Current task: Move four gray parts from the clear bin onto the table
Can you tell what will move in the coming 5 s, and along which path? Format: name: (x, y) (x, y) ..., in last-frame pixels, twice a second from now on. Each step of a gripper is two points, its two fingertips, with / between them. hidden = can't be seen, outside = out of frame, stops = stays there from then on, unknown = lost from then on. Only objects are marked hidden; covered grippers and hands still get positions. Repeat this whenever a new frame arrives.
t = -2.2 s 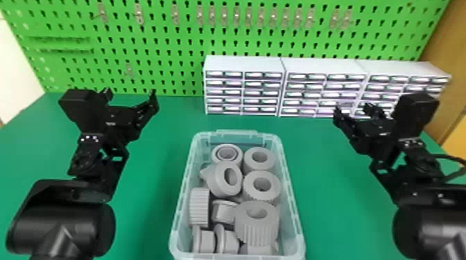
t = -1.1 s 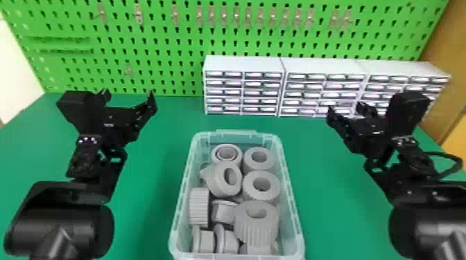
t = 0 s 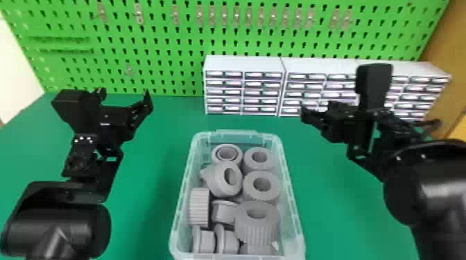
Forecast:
robot's right gripper: (302, 107)/(326, 103) (272, 125)/(295, 119) (260, 139)/(281, 132) (254, 152)/(273, 145) (252, 157)/(271, 150) (254, 158)/(274, 150) (251, 163)/(268, 153) (244, 170)/(260, 159) (235, 171)/(250, 159) (232, 175)/(246, 163) (228, 175)/(242, 162)

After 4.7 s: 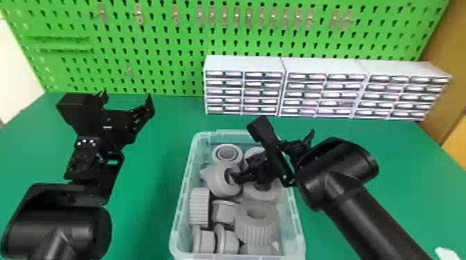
gray ring wheel: (225, 179) (225, 179) (225, 179) (224, 181) (222, 179) (239, 162) (270, 136) (310, 147) (341, 180) (343, 205) (342, 220)
robot's right gripper: (231, 175)/(244, 162) (225, 175)/(238, 162) (222, 177)/(235, 164) (222, 178)/(233, 166) (222, 173)/(227, 168) (222, 161)/(227, 155) (254, 129)/(261, 124) (325, 134)/(333, 131) (351, 178)/(360, 177) (350, 209)/(359, 209) (346, 223)/(355, 222)

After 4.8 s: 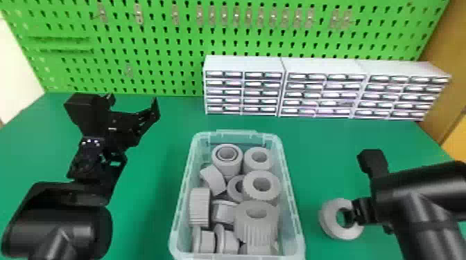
gray ring wheel: (341, 219) (343, 223) (345, 228) (346, 232) stops
robot's right gripper: (347, 219)/(356, 219) (348, 224)/(357, 224) (345, 222)/(366, 221) (348, 217)/(370, 214) (348, 186)/(373, 181) (320, 158)/(344, 150) (289, 162)/(311, 151) (283, 171)/(305, 163) (279, 181)/(300, 173) (278, 182)/(298, 174) (275, 181)/(296, 172)

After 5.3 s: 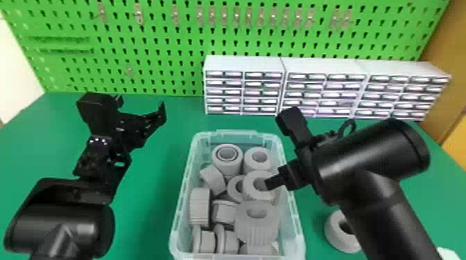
gray ribbed wheel: (261, 188) (261, 188) (261, 188) (260, 187) (261, 186) (254, 179) (268, 156) (298, 127) (339, 151) (340, 176) (335, 188)
robot's right gripper: (265, 183)/(285, 174) (249, 193)/(268, 182) (244, 197)/(261, 186) (241, 197)/(257, 187) (245, 194)/(251, 189) (243, 188)/(249, 183) (231, 153)/(238, 148) (282, 130)/(290, 127) (329, 150)/(338, 148) (324, 177)/(332, 175) (319, 188)/(326, 187)

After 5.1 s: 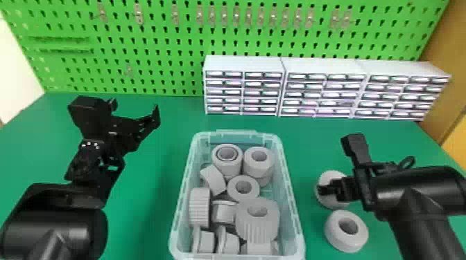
robot's right gripper: (319, 189)/(326, 188) (317, 190)/(330, 188) (315, 190)/(330, 187) (312, 170)/(330, 165) (300, 146)/(319, 139) (277, 147)/(296, 139) (274, 156)/(293, 147) (274, 157)/(293, 148) (269, 156)/(288, 146) (257, 157)/(272, 145) (249, 159)/(262, 146)

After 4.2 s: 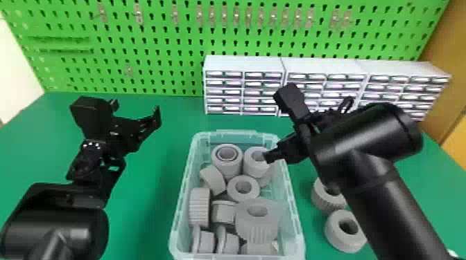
gray ring wheel: (258, 162) (258, 162) (258, 162) (258, 162) (258, 162) (258, 165) (257, 163) (253, 138) (263, 112) (346, 128) (386, 169)
robot's right gripper: (264, 155)/(282, 144) (253, 157)/(268, 144) (245, 160)/(258, 147) (242, 168)/(254, 155) (245, 172)/(256, 158) (247, 173)/(252, 167) (247, 172)/(251, 166) (236, 156)/(241, 150) (248, 121)/(253, 116) (329, 130)/(337, 126) (375, 170)/(384, 168)

